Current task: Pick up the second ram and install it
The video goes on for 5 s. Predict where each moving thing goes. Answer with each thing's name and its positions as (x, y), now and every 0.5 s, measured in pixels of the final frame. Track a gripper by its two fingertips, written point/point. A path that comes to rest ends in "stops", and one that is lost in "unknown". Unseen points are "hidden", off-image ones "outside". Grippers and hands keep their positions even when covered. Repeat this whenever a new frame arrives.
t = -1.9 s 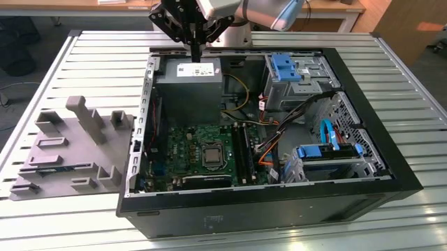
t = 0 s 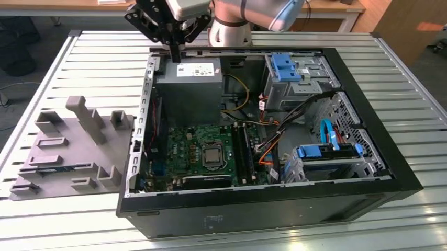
robot gripper: (175, 62)/(179, 62) (167, 62)/(171, 62) (159, 62)/(163, 62) (150, 62)/(155, 62) (140, 62)/(144, 62) (128, 62)/(132, 62) (115, 63)/(119, 63) (102, 63)/(106, 63) (89, 63)/(93, 63) (76, 63)/(80, 63) (69, 66)/(73, 66)

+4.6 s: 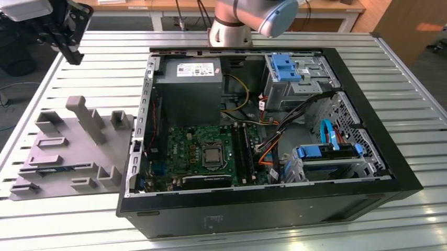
robot gripper: (73, 63)/(78, 63) (68, 67)/(72, 67) (62, 71)/(67, 71) (57, 77)/(61, 77) (51, 83)/(55, 83) (44, 89)/(48, 89) (37, 94)/(42, 94) (33, 99)/(37, 99) (31, 103)/(35, 103) stops

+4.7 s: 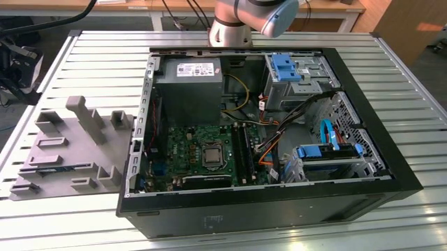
robot gripper: (30, 104)/(34, 104) (28, 106)/(32, 106) (27, 109)/(32, 109) (28, 113)/(32, 113) (28, 117)/(32, 117) (28, 120)/(32, 120) (27, 123)/(31, 123) (26, 126)/(30, 126) (26, 129)/(30, 129) (28, 135)/(32, 135) (29, 141)/(33, 141)

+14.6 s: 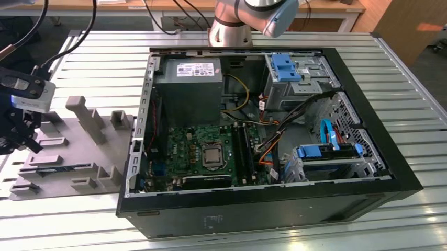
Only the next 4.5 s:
robot gripper: (37, 152)/(40, 149) (37, 152)/(40, 149) (38, 152)/(40, 149) (38, 152)/(41, 149) (38, 153)/(41, 149) (39, 153)/(42, 150) (41, 154)/(43, 151) (43, 156)/(45, 152) (45, 157)/(47, 153) (47, 158)/(50, 154)

